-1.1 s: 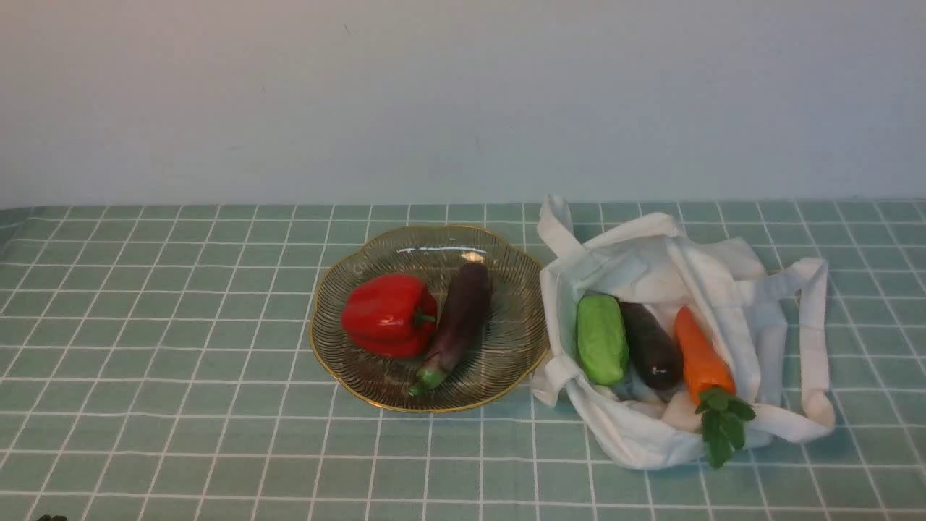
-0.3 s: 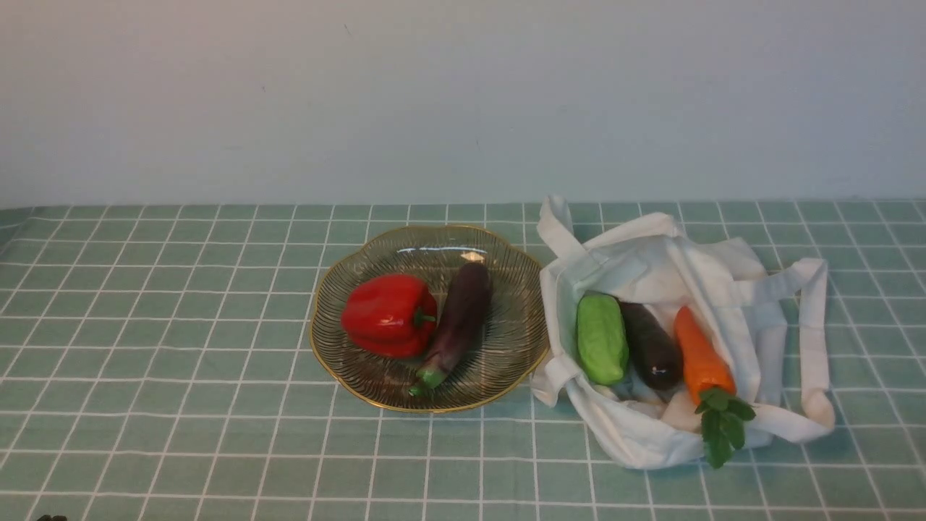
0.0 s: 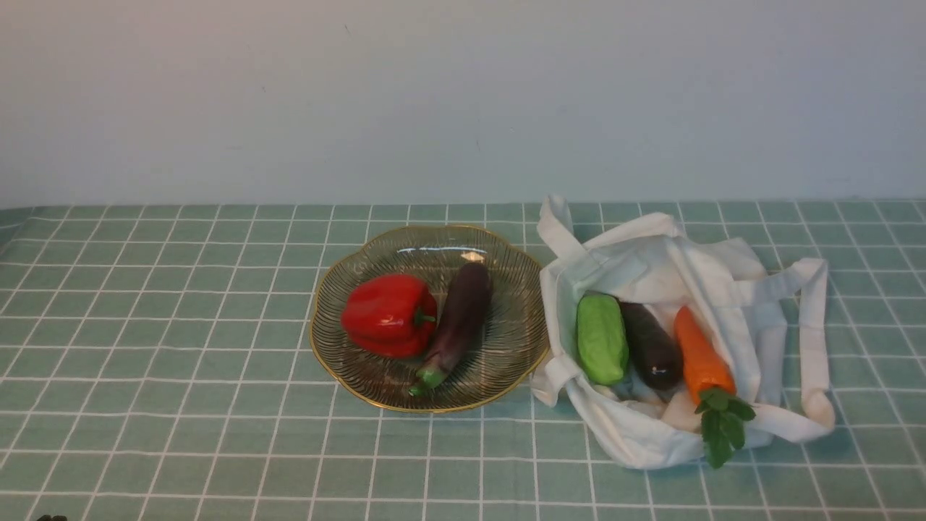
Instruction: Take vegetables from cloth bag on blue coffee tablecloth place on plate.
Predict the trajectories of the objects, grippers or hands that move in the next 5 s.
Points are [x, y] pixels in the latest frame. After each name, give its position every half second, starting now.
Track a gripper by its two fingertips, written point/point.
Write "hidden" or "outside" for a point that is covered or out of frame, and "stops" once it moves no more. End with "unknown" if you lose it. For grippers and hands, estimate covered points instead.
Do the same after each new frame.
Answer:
orange carrot with green leaves: [709, 379] [709, 379] [709, 379] [709, 379] [709, 379] [708, 382] [706, 388] [703, 389] [705, 391] [706, 389] [622, 351]
robot's right gripper: outside outside outside outside [720, 362]/[721, 361] [686, 340]/[692, 340] [679, 362]/[728, 358] [677, 369]/[728, 368] [674, 379]/[710, 380] [704, 385]/[744, 386] [584, 346]/[621, 346]

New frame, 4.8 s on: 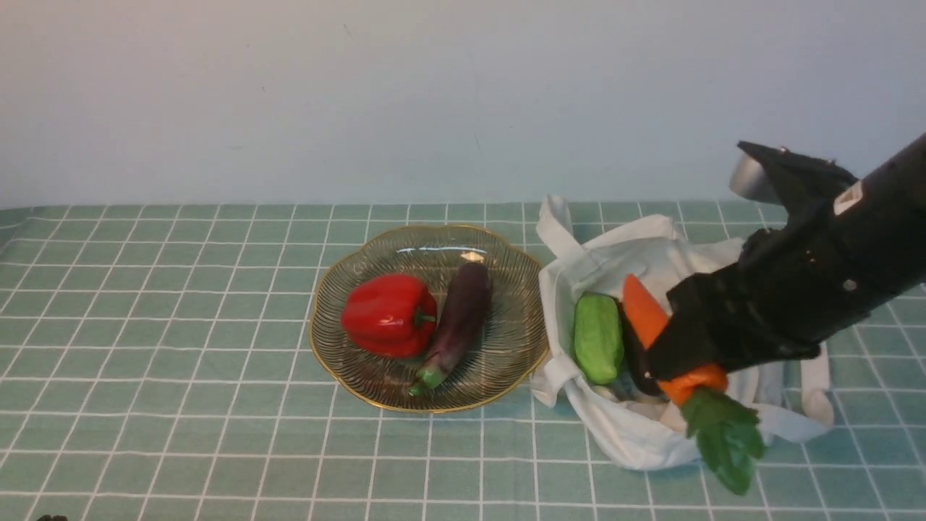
orange carrot with green leaves: [687, 376] [492, 300] [457, 329] [436, 341] stops
purple eggplant with green stem: [459, 324] [459, 324] [471, 326] stops
robot's right gripper: [667, 367]/[705, 367] [472, 286]/[505, 290] [445, 285]/[501, 290] [495, 119]/[531, 118] outside outside outside outside outside outside outside

